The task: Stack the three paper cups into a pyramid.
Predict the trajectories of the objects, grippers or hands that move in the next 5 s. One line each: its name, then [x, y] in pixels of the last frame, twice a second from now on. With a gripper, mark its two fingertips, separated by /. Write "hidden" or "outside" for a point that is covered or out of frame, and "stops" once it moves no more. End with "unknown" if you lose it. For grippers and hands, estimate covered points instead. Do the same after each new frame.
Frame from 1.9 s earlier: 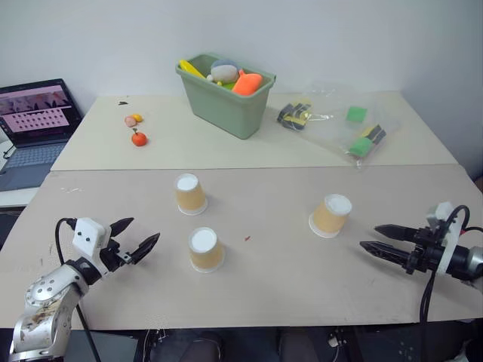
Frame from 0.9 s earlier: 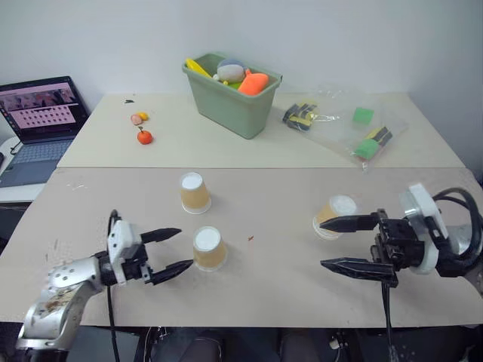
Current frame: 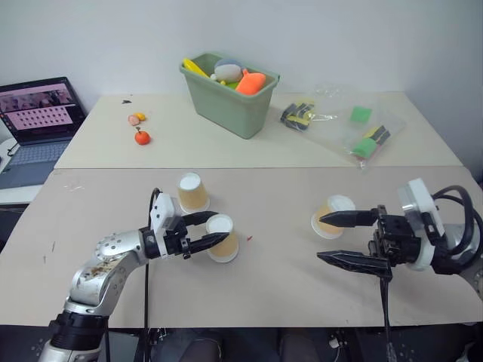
tan paper cup: [222, 238] [246, 205] [268, 215] stops
tan paper cup: [194, 193] hidden [196, 192] hidden [196, 192] [197, 191] [198, 191] [203, 187] [216, 194] [222, 216] [234, 224]
left gripper: [220, 213]/[229, 233] [243, 181]/[256, 199] [269, 192]/[280, 213] [230, 167]/[252, 189] [176, 192]/[202, 207] [177, 186]/[202, 199] [177, 179]/[202, 192] [191, 175]/[215, 185] [208, 183]/[227, 193] [214, 203]/[232, 219] [227, 207]/[244, 227]
right gripper: [318, 219]/[316, 254] [317, 213]/[315, 247] [314, 212]/[309, 246] [312, 210]/[307, 244] [346, 222]/[334, 248] [348, 217]/[336, 243] [349, 212]/[338, 238] [349, 206]/[337, 232] [349, 206]/[337, 233] stops

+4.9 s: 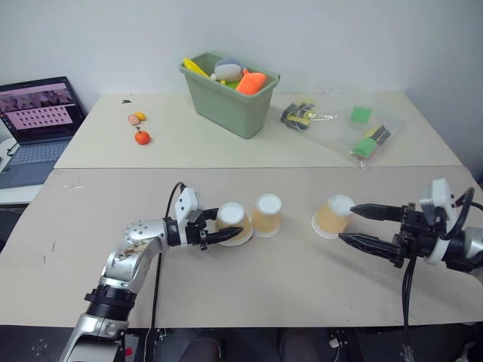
tan paper cup: [333, 216] [333, 216] [331, 216] [330, 215] [329, 215] [326, 215] [323, 188] [310, 168] [282, 180] [260, 187] [241, 194]
left gripper: [226, 209]/[244, 228] [232, 198]/[246, 223] [229, 205]/[239, 236] [226, 213]/[233, 250] [223, 211]/[229, 249] [219, 208]/[227, 244] [208, 210]/[218, 243] [198, 212]/[211, 243] [200, 214]/[213, 243] [201, 211]/[215, 241] [203, 210]/[217, 240]
right gripper: [349, 209]/[338, 235] [351, 211]/[339, 237] [351, 216]/[339, 240] [352, 221]/[338, 244] [351, 213]/[335, 236] [342, 201]/[324, 222] [338, 168]/[319, 189] [328, 144]/[311, 170] [301, 151]/[289, 184] [275, 158]/[265, 192] [252, 165]/[245, 199]

